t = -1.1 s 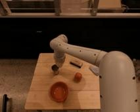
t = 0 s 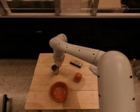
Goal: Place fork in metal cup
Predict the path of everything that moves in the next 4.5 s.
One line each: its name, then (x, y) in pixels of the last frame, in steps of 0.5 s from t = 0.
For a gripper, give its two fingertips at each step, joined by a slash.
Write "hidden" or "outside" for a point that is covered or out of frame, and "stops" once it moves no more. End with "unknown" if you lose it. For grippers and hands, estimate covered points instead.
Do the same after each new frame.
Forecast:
metal fork: (59, 69) (56, 68) (55, 68) (55, 68) (56, 68) (56, 68) (56, 68) (57, 69) (63, 72) (63, 72)
robot's right gripper: (60, 66)/(56, 65) (55, 66)/(55, 65) (54, 65)/(53, 65) (55, 65)/(54, 65) (55, 65)/(55, 64) (58, 65)/(53, 64) (61, 67)/(48, 62) stops

